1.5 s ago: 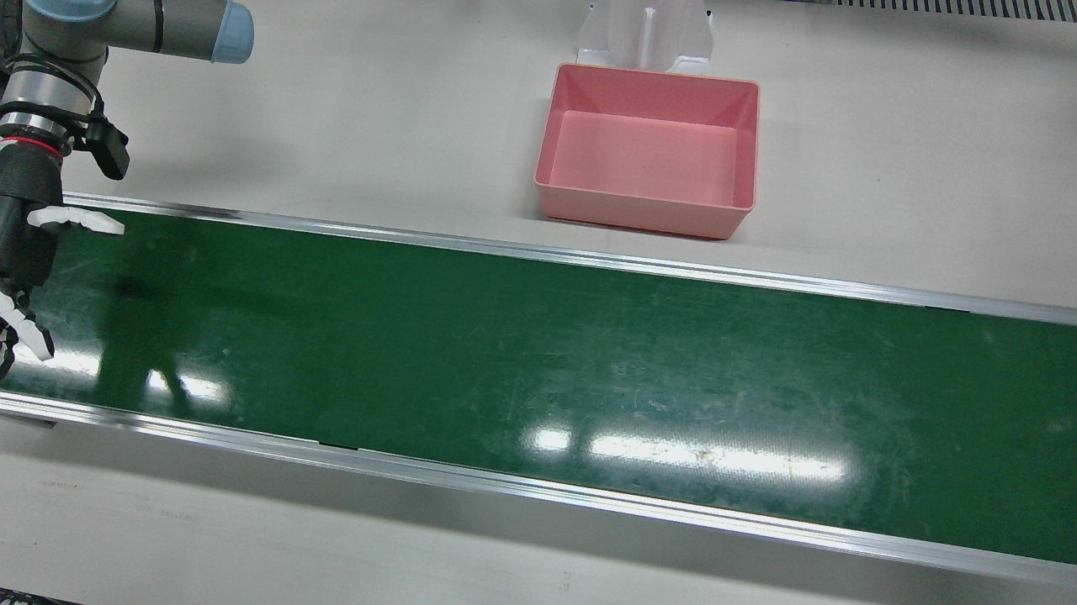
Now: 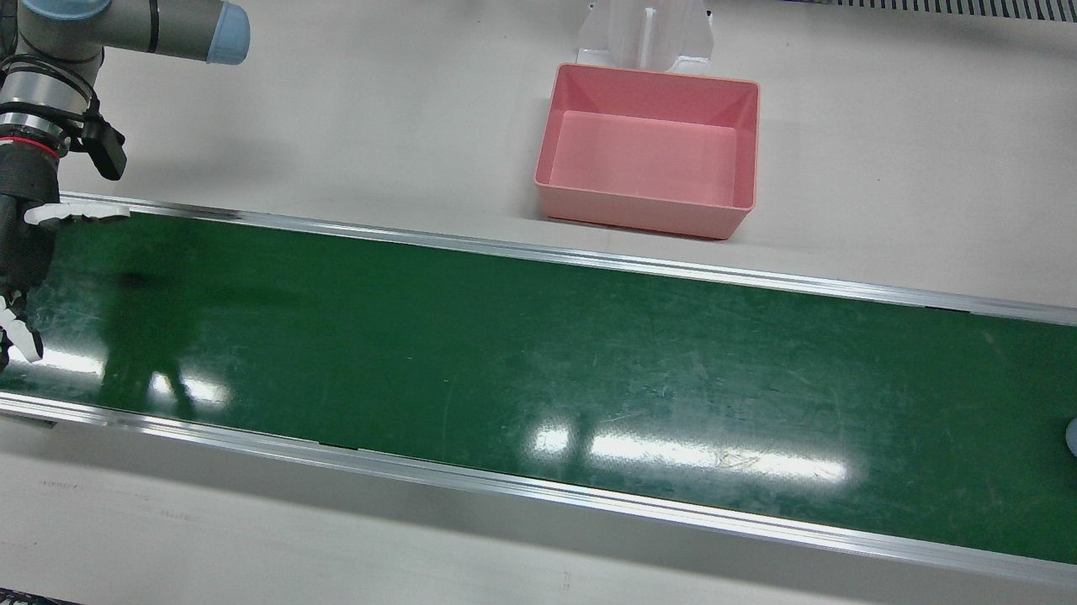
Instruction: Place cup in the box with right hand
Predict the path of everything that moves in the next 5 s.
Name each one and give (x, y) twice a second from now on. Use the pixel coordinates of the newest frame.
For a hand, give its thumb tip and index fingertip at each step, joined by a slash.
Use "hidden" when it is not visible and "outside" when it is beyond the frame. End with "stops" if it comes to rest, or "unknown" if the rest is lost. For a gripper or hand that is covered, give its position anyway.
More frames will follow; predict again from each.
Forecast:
light blue plastic cup: (1074, 437) (999, 415) (924, 394) (775, 372) (619, 350) (498, 334) (403, 322) (314, 310) (226, 299) (140, 283) (69, 247)
white five-fingered robot hand: (128, 212)/(39, 358) (125, 221)/(39, 356) (121, 229)/(40, 355) (129, 226)/(50, 357) (138, 222)/(61, 359) (144, 217)/(70, 360) (148, 212)/(79, 360) (165, 213)/(103, 359) (182, 214)/(127, 358) (189, 221)/(142, 349) (138, 254)/(103, 292)

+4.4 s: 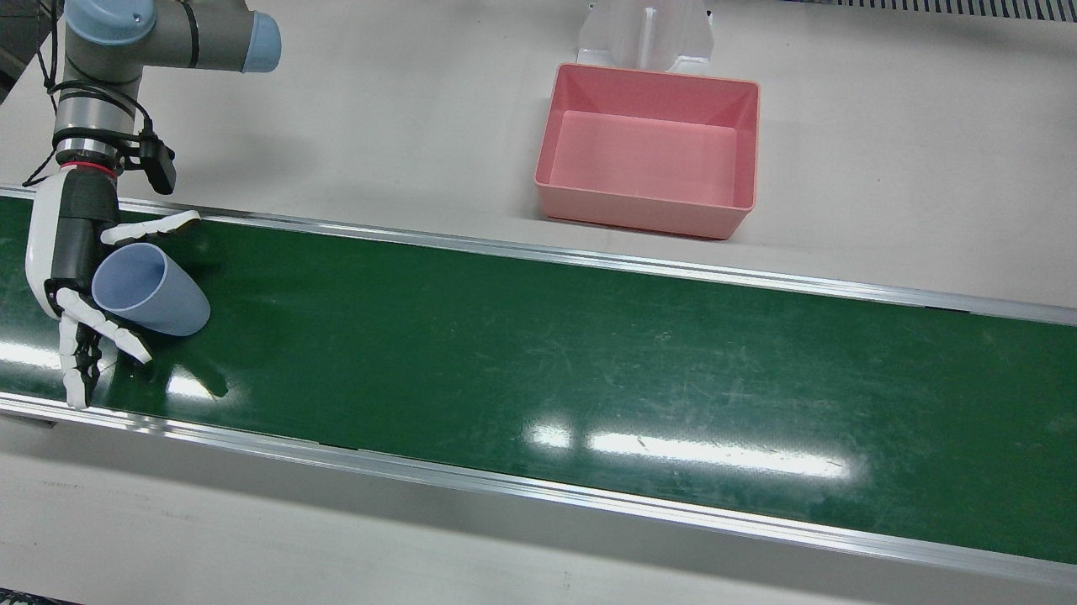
light blue plastic cup: (151, 289) (81, 253) (156, 184) (317, 114) (540, 56) (573, 78) (605, 99) (629, 115) stops
white five-fingered robot hand: (197, 215)/(148, 358) (146, 248)/(109, 302) (221, 190)/(198, 220) (361, 110)/(367, 138) (545, 27)/(596, 65) (566, 21)/(627, 60) (587, 16)/(658, 56) (526, 40)/(585, 97) (227, 152)/(209, 274) (125, 180)/(74, 310) (71, 190)/(0, 319)

